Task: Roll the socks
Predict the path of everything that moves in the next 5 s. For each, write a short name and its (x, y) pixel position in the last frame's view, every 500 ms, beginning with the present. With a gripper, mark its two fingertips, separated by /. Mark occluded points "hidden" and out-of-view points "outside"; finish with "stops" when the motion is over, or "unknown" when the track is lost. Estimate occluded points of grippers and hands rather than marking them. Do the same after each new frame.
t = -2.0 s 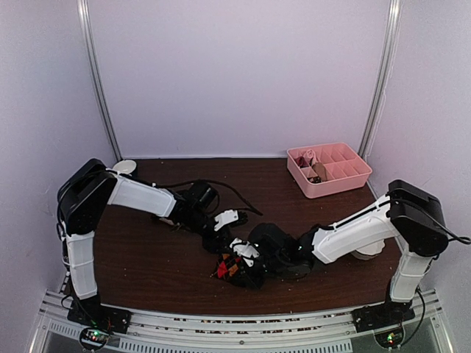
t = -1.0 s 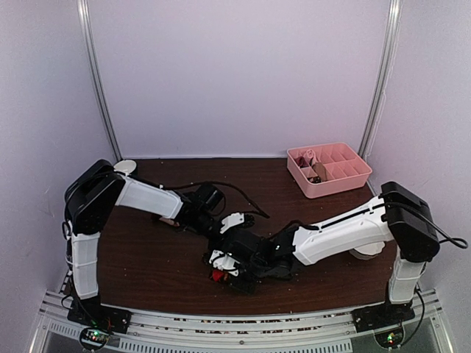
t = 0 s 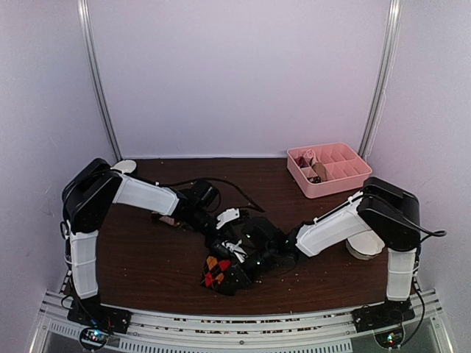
black argyle sock: (222, 272) (217, 266) (221, 264) (222, 265) (221, 264) (220, 263) (221, 265) (225, 265) (228, 263) stops
robot's left gripper: (236, 240)/(237, 254) (205, 237)/(204, 253) (209, 250)/(210, 259) (220, 248)/(220, 257) (221, 248)/(222, 258) (214, 237)/(214, 254) (218, 264)/(216, 273) (218, 268)/(217, 270) (224, 270)/(224, 271) (225, 271)/(225, 272) (228, 274)/(228, 274)
robot's right gripper: (225, 287)/(225, 286) (225, 278)/(226, 278) (228, 276)/(229, 276) (225, 277)/(226, 277) (224, 276)/(225, 276) (225, 276)/(226, 276) (225, 276)/(226, 276) (229, 275)/(230, 275) (235, 273)/(236, 273) (234, 272)/(237, 272) (251, 255)/(258, 256)

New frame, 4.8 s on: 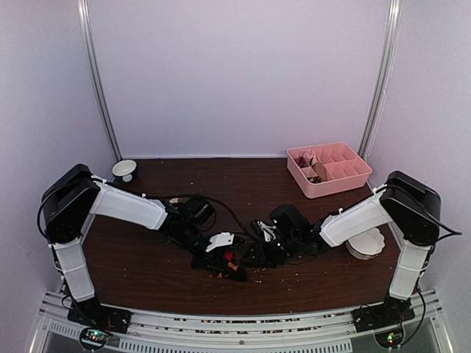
black argyle sock: (229, 265) (230, 267) (230, 268) (235, 264) (235, 261) (234, 259) (233, 257) (233, 257) (232, 256) stops
robot's left gripper: (227, 272)/(227, 272) (229, 276)/(229, 276) (230, 274)/(230, 275) (234, 269)/(234, 269) (232, 268)/(232, 268) (229, 267)/(229, 267) (229, 266)/(229, 266) (229, 266)/(229, 266) (229, 266)/(229, 266) (229, 262)/(227, 265) (221, 248)/(220, 252)
robot's right gripper: (242, 261)/(249, 263) (236, 243)/(236, 243) (230, 248)/(230, 248) (261, 239)/(261, 239) (270, 249)/(285, 243) (270, 242)/(290, 227) (249, 285)/(254, 255) (246, 276)/(244, 258) (239, 275)/(237, 266) (235, 271)/(235, 268) (236, 273)/(235, 270)

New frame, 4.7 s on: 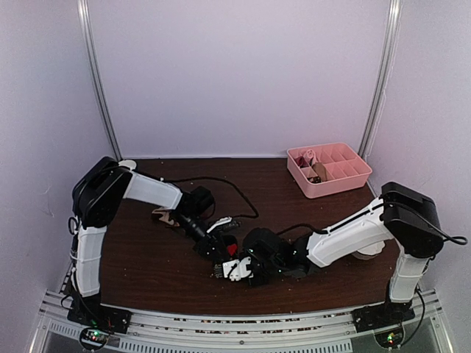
robot's left gripper: (228, 258)/(226, 263) (216, 245)/(216, 248) (225, 249)/(225, 251) (226, 250)/(226, 253) (225, 245)/(225, 249) (209, 228)/(210, 236) (216, 260)/(211, 271) (222, 258)/(217, 269) (224, 252)/(219, 264) (225, 259)/(224, 262) (229, 258)/(229, 260)
robot's right gripper: (235, 273)/(235, 270) (236, 274)/(235, 271) (234, 275)/(234, 272) (233, 274)/(233, 272) (234, 275)/(234, 274) (232, 274)/(233, 273) (232, 271)/(233, 271) (232, 271)/(233, 271) (232, 271)/(233, 270) (236, 268)/(237, 268) (242, 262)/(246, 262)

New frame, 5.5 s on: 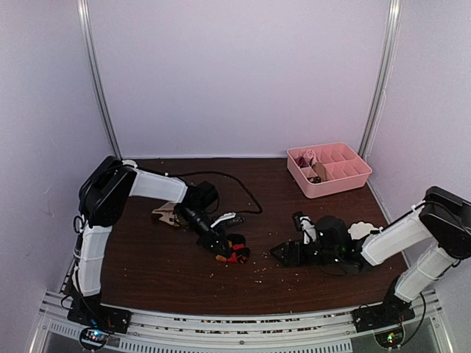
robot's left gripper: (229, 256)/(229, 257) (229, 255)/(229, 255) (227, 254)/(227, 254) (225, 254)/(226, 254) (219, 247)/(219, 251) (207, 231)/(206, 238) (217, 241)/(217, 246) (220, 246)/(219, 250) (221, 252)/(221, 256) (224, 250)/(225, 254) (226, 253)/(226, 256)
robot's right gripper: (271, 251)/(291, 247) (262, 259)/(281, 239) (236, 265)/(238, 242) (228, 262)/(228, 252) (227, 261)/(227, 261) (227, 264)/(227, 264) (226, 266)/(227, 266) (225, 265)/(225, 265) (223, 265)/(224, 264) (236, 274)/(247, 249) (246, 247)/(259, 224)

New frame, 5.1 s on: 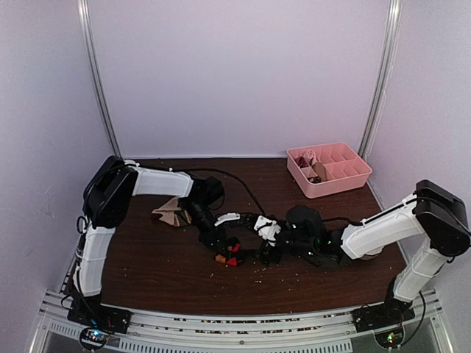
black argyle sock: (230, 253) (230, 255) (229, 255) (224, 256) (218, 255) (203, 247) (184, 241) (173, 243) (172, 243) (172, 243) (168, 237)
robot's left gripper: (226, 255)/(226, 257) (226, 260)/(226, 261) (226, 260)/(225, 262) (214, 252)/(213, 261) (196, 231)/(194, 243) (185, 229)/(181, 244) (187, 214)/(178, 246) (178, 216)/(166, 251) (167, 218)/(155, 248) (166, 216)/(157, 238) (167, 220)/(160, 235)
robot's right gripper: (243, 252)/(254, 227) (237, 276)/(235, 255) (231, 268)/(230, 257) (223, 269)/(223, 265) (221, 262)/(223, 261) (199, 235)/(201, 236) (181, 232)/(182, 234) (179, 230)/(179, 232) (180, 228)/(180, 230) (177, 233)/(177, 235) (167, 227)/(167, 229)

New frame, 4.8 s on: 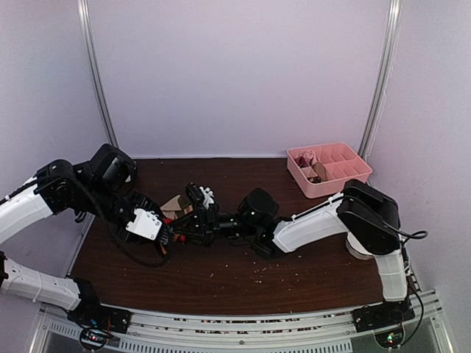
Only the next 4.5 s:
black argyle sock: (169, 237) (168, 238) (170, 234) (178, 226) (179, 226) (174, 235) (172, 237) (171, 238) (169, 229) (166, 219)
robot's left gripper: (167, 220)/(159, 239) (167, 222)/(160, 238) (163, 224)/(162, 227) (178, 223)/(177, 227) (183, 219)/(181, 222) (180, 231)/(178, 233) (178, 233)/(176, 235) (176, 236)/(174, 239) (177, 213)/(172, 227) (170, 205)/(166, 222)
robot's right gripper: (169, 226)/(168, 228) (162, 228)/(162, 230) (162, 223)/(162, 225) (186, 221)/(192, 222) (230, 223)/(258, 198) (211, 231)/(219, 197) (190, 239)/(191, 213) (183, 229)/(183, 226) (176, 213)/(177, 211) (171, 207)/(173, 206)

